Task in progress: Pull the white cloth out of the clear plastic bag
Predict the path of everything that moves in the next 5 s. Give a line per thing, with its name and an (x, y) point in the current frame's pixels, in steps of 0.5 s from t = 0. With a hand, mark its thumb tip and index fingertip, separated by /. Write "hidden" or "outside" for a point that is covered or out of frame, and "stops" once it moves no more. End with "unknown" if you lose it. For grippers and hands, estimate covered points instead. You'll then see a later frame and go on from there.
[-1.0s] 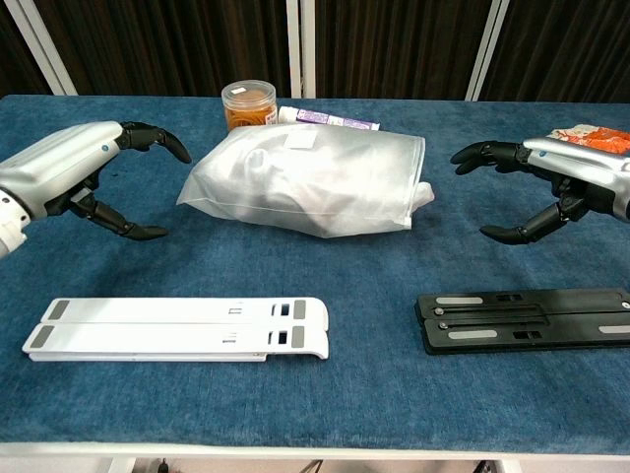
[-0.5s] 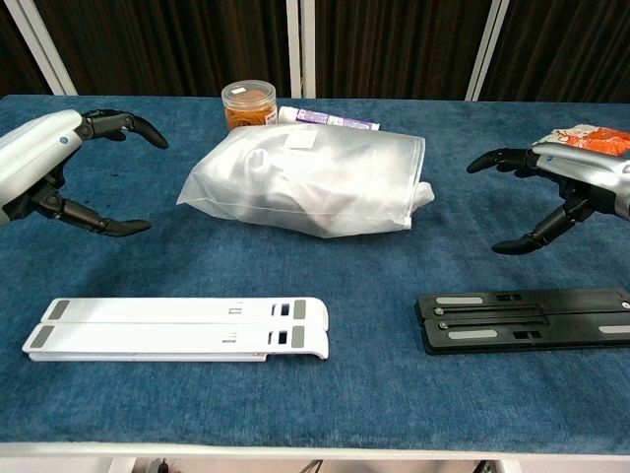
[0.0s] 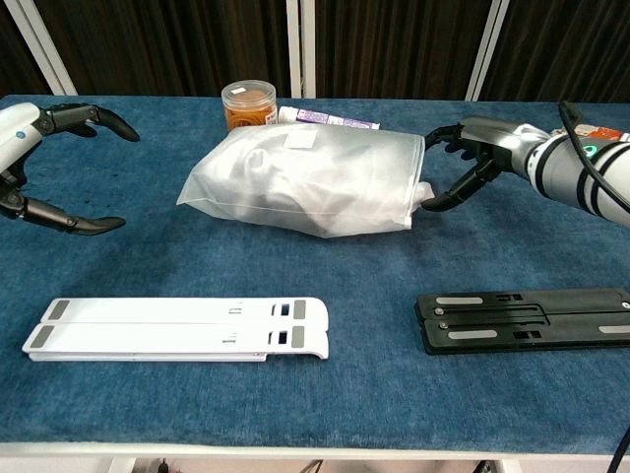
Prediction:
clear plastic bag: (310, 180) (295, 179) (293, 180) (292, 180) (291, 179) (293, 179) (300, 181) (301, 182) (259, 181) (176, 185) (150, 187)
white cloth: (314, 180) (299, 178) (296, 179) (295, 179) (294, 178) (296, 178) (302, 180) (302, 180) (299, 180) (358, 171) (463, 164)
left robot hand: (125, 222)/(139, 139) (124, 226)/(139, 144) (152, 245)/(169, 178) (166, 205)/(164, 163) (175, 209)/(172, 185) (180, 205)/(181, 183) (196, 213)/(194, 188) (202, 204)/(195, 183) (156, 188)/(147, 171) (63, 177)/(55, 162) (27, 186)/(22, 155)
right robot hand: (421, 204)/(418, 149) (393, 213)/(383, 170) (387, 216)/(378, 180) (386, 214)/(378, 183) (386, 213)/(378, 183) (388, 212)/(380, 183) (398, 204)/(388, 182) (398, 204)/(389, 181) (409, 187)/(401, 154) (429, 156)/(419, 115) outside

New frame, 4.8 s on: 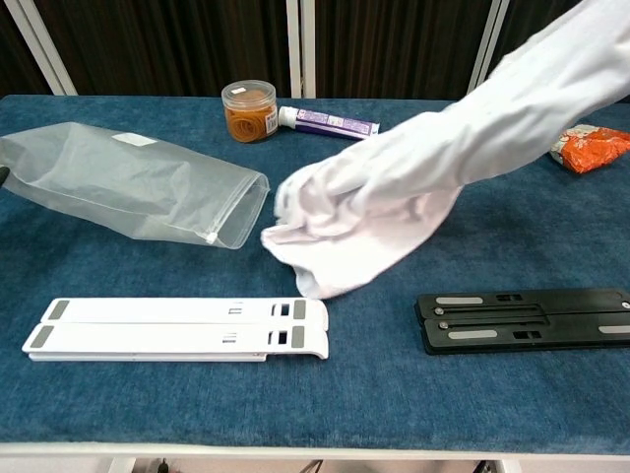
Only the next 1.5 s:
clear plastic bag: (133, 185) (176, 189) (210, 193) (210, 197)
white cloth: (448, 155) (486, 178) (517, 196) (517, 193)
left robot hand: (9, 170)/(1, 156) (53, 209)/(55, 154) (89, 239)/(97, 152) outside

